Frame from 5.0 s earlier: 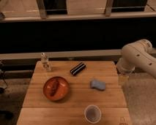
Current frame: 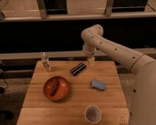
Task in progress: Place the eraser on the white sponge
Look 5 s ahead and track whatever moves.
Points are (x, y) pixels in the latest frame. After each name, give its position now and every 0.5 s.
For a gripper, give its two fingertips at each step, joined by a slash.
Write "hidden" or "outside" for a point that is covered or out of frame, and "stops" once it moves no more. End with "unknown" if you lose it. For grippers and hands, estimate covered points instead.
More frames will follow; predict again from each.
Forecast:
robot's right gripper: (91, 73)/(82, 61) (88, 73)/(79, 62) (86, 75)/(78, 65) (86, 76)/(77, 66) (85, 77)/(77, 67) (85, 78)/(76, 68) (84, 78)/(76, 69) stops

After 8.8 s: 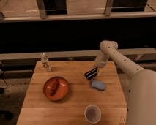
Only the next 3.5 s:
black eraser with white stripes: (92, 73) (92, 75) (93, 75) (94, 76) (96, 78) (97, 79) (98, 80) (100, 81)
robot's right gripper: (95, 78)/(94, 78) (95, 79)/(95, 79) (95, 81)/(95, 80) (97, 80)/(97, 80) (99, 83)/(98, 82) (104, 88)/(96, 81) (107, 91)/(96, 79) (108, 90)/(97, 79)

